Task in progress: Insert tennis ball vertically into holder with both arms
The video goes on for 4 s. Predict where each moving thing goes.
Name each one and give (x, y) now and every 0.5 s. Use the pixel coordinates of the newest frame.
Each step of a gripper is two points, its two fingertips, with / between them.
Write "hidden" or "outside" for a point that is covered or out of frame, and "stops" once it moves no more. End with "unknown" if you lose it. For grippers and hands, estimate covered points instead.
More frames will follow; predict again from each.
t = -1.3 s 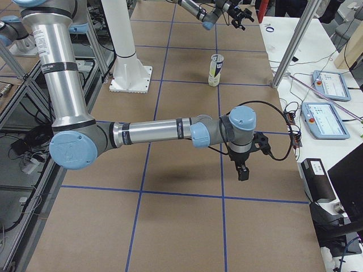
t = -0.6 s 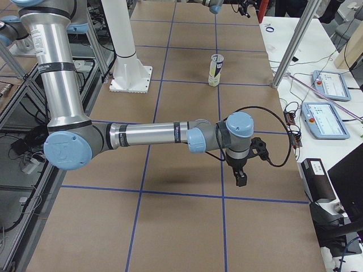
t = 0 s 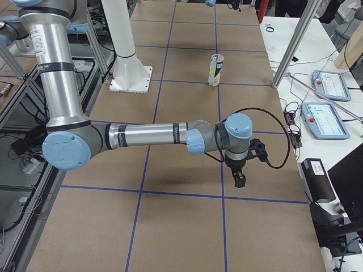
robot's left gripper: (245, 3)/(239, 12) outside/(222, 5) outside/(208, 1) outside/(197, 3) outside/(197, 1) stops
robot's right gripper: (230, 167)/(237, 185) (230, 167)/(237, 185) (228, 168)/(235, 187) (223, 168)/(229, 188) (215, 164)/(219, 184) (210, 165)/(214, 185) (207, 169)/(210, 188) (205, 171)/(208, 190) (204, 171)/(207, 191)

